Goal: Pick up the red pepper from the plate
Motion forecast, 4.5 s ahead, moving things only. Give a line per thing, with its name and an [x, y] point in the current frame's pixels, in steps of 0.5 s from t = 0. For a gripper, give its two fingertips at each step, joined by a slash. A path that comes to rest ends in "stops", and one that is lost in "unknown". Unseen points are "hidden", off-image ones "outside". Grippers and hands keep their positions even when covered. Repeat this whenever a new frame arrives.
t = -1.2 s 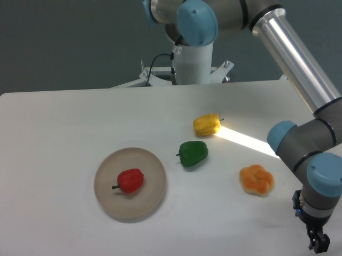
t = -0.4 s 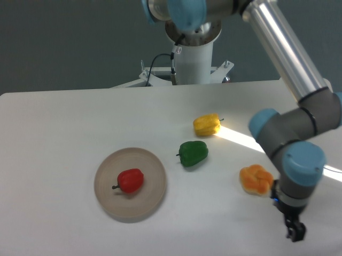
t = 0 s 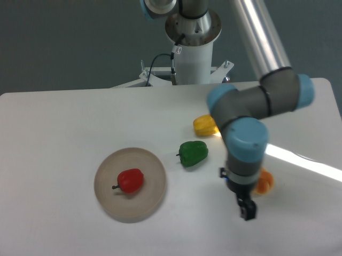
red pepper: [130, 181] [130, 181] [130, 181] [130, 181] [130, 181] [130, 180] [129, 179] [144, 178] [171, 175] [198, 172]
black robot gripper: [249, 218]/[239, 198] [183, 196]/[172, 177] [139, 187]/[128, 169] [136, 189]/[125, 171] [136, 191]/[125, 174] [136, 192]/[126, 175] [135, 191]/[126, 176] [151, 190]/[141, 174] [180, 188]/[169, 171] [209, 186]/[197, 169]

